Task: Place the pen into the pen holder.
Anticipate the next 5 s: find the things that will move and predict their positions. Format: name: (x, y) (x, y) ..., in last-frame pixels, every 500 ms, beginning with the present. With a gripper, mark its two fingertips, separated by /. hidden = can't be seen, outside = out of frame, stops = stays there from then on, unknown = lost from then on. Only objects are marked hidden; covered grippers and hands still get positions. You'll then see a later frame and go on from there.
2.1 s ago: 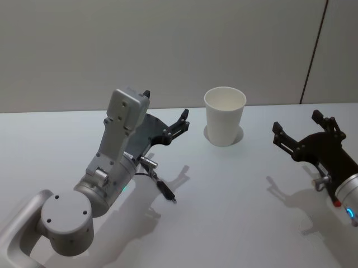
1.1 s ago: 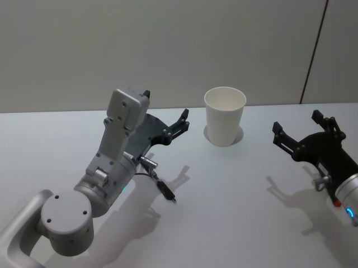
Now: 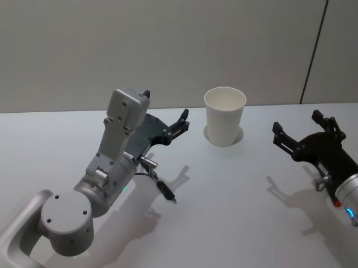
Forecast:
robot's right gripper: (275, 124)/(313, 112) (279, 127)/(318, 116) (299, 127)/(339, 119) (301, 131)/(338, 121) (297, 137)/(331, 128) (306, 149)/(340, 140) (310, 163)/(343, 156) (306, 171)/(339, 164) (306, 172)/(335, 166) (307, 172)/(333, 167) (307, 173)/(331, 168)

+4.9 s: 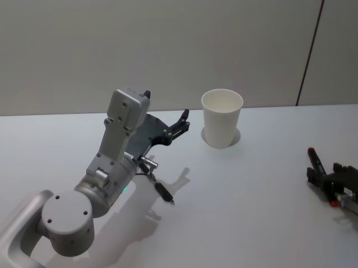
black marker with red ends: (323, 177) (323, 177) (324, 178) (325, 178) (326, 178) (328, 178) (328, 178) (328, 172) (327, 156) (322, 126) (305, 81)
robot's right gripper: (307, 173)/(331, 168) (309, 173)/(330, 169) (310, 173)/(328, 169) (312, 173)/(326, 170) (314, 172)/(325, 170) (316, 172)/(324, 171) (317, 172)/(323, 171) (317, 172)/(324, 170) (319, 155)/(326, 154) (315, 117)/(323, 116) (302, 72)/(310, 70)

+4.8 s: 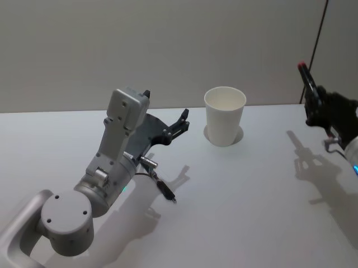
black marker with red ends: (316, 100) (288, 52) (258, 39) (237, 51) (228, 59) (223, 63) (226, 68) (228, 67) (229, 63) (228, 63) (225, 64)
robot's right gripper: (309, 91)/(316, 90) (286, 40)/(294, 37) (248, 25)/(256, 22) (229, 43)/(236, 40) (216, 48)/(223, 45) (216, 55)/(223, 51) (219, 61)/(226, 58) (221, 59)/(229, 57) (223, 54)/(230, 52) (221, 54)/(228, 52) (218, 55)/(225, 53)

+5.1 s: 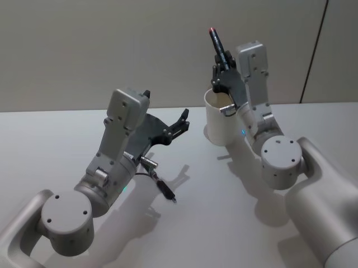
black marker with red ends: (225, 64) (224, 64) (219, 103) (211, 108) stops
robot's left gripper: (148, 94)/(184, 112) (148, 94)/(184, 112) (148, 94)/(184, 112) (148, 94)/(184, 112) (148, 94)/(184, 112) (148, 94)/(184, 112) (148, 94)/(184, 112) (148, 96)/(184, 114) (150, 114)/(185, 129) (152, 140)/(186, 153) (138, 151)/(172, 161)
robot's right gripper: (218, 55)/(225, 53) (217, 56)/(224, 53) (211, 57)/(228, 50) (204, 60)/(236, 48) (206, 58)/(241, 44) (251, 44)/(290, 30) (287, 46)/(328, 31) (297, 47)/(338, 31) (300, 47)/(342, 31) stops

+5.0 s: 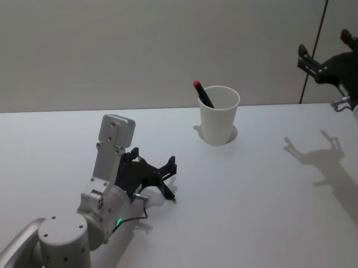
robot's left gripper: (138, 151)/(172, 161) (136, 160)/(170, 170) (136, 163)/(169, 176) (138, 166)/(170, 180) (140, 167)/(172, 180) (141, 167)/(173, 180) (143, 168)/(171, 179) (151, 171)/(163, 176) (154, 173)/(158, 175) stops

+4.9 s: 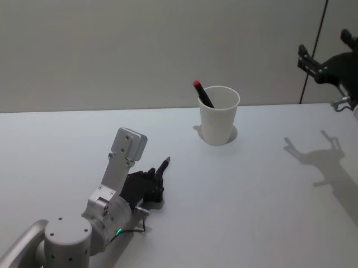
black pen with silver tip: (154, 180) (153, 176) (149, 163) (146, 143) (144, 112) (142, 78) (137, 47) (133, 33) (132, 30) (131, 29) (130, 27)
robot's left gripper: (154, 173)/(158, 175) (153, 170)/(158, 172) (150, 162)/(155, 164) (145, 136)/(150, 138) (144, 104)/(149, 106) (142, 68)/(148, 70) (134, 35)/(140, 37) (129, 22)/(136, 24) (127, 18)/(134, 20) stops
robot's right gripper: (301, 47)/(343, 31) (301, 47)/(343, 31) (301, 47)/(343, 31) (301, 47)/(343, 31) (294, 47)/(334, 32) (272, 47)/(308, 35) (243, 53)/(272, 45) (227, 51)/(252, 46) (230, 21)/(251, 22) outside/(227, 2) outside

